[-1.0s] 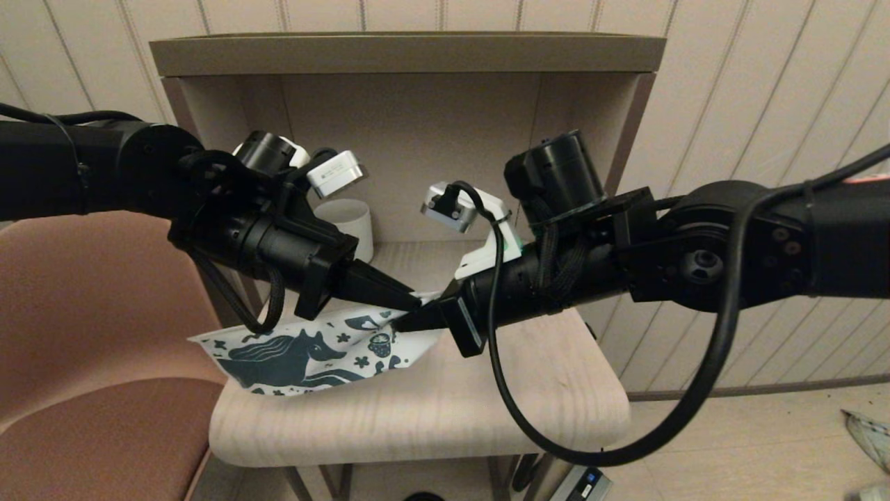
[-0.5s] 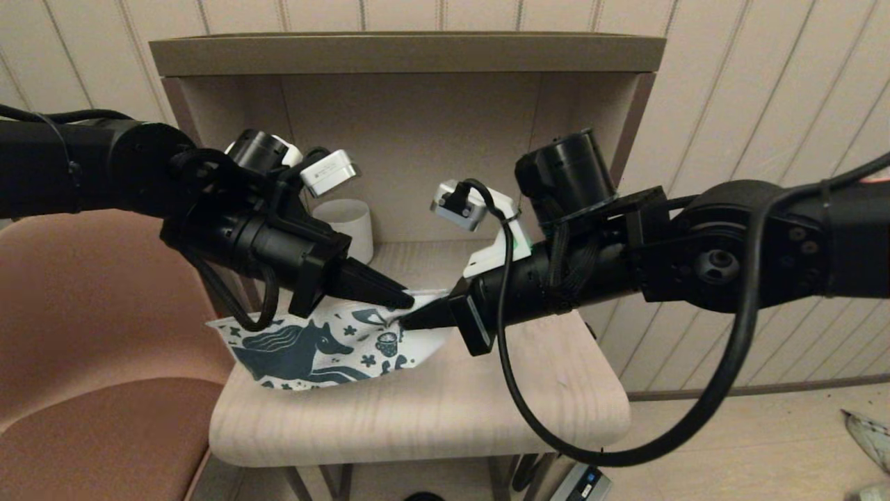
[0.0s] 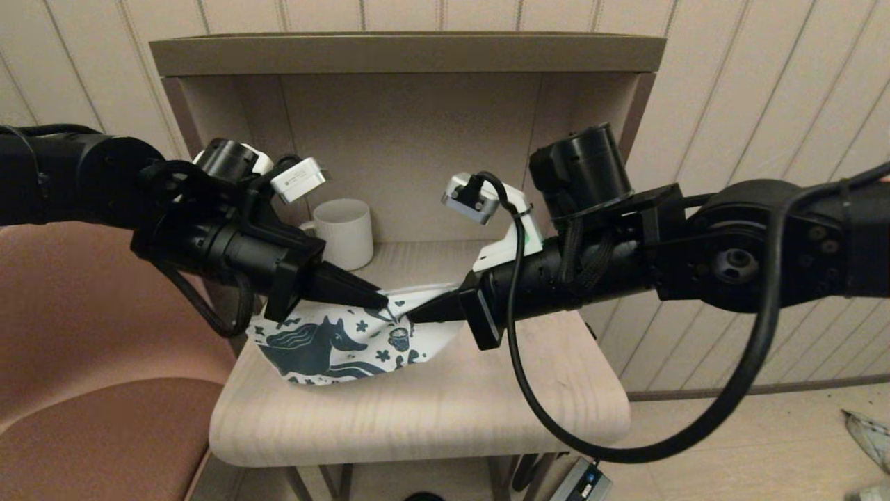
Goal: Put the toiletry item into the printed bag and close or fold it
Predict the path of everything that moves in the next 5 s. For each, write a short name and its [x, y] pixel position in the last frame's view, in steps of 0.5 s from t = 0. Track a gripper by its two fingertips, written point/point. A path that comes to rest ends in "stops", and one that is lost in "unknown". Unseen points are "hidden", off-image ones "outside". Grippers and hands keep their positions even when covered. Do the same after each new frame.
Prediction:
white zip bag with teal horse print: [353, 334] [369, 328] [395, 306] [417, 290] [430, 283] [434, 282] [432, 284] [432, 287] [423, 285] [428, 291] [432, 302]
robot's left gripper: [381, 297]/[381, 298] [362, 309]/[362, 310] [352, 306]/[351, 308] [350, 304]/[349, 306] [349, 304]/[349, 306] [346, 301]/[346, 303] [343, 297]/[343, 298] [343, 296]/[343, 298] [344, 286]/[342, 302] [304, 237]/[296, 265] [280, 216]/[268, 249]
robot's right gripper: [413, 316]/[414, 314] [419, 308]/[421, 306] [443, 282]/[444, 280] [465, 261]/[467, 259] [486, 250]/[487, 249] [488, 251]/[490, 250] [487, 254]/[488, 253] [486, 258]/[487, 257] [486, 265]/[488, 264] [486, 258]/[487, 257] [471, 272]/[489, 260]

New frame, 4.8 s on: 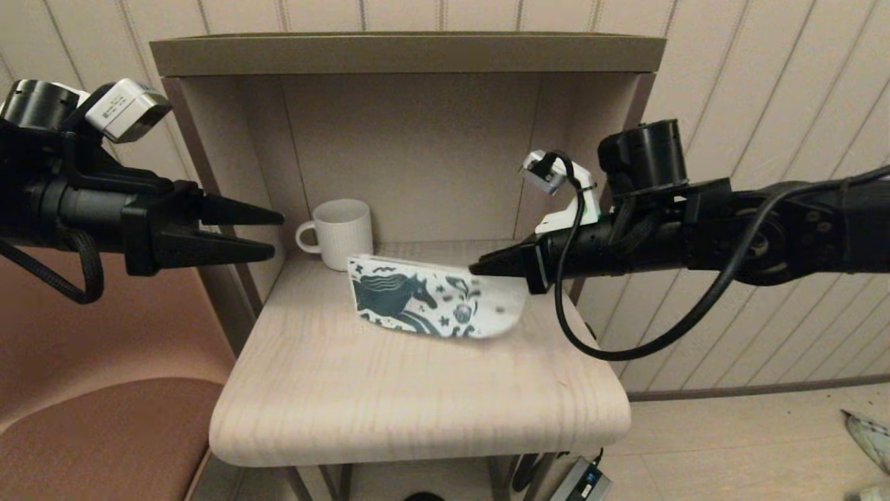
robot's left gripper: [281, 217]/[270, 248] [280, 216]/[268, 251] [266, 230]/[257, 251] [113, 308]/[113, 309] outside outside outside outside outside outside outside
robot's right gripper: [475, 268]/[484, 261] [476, 261]/[502, 244] [501, 232]/[536, 209] [683, 257]/[725, 221] outside outside outside outside outside outside outside

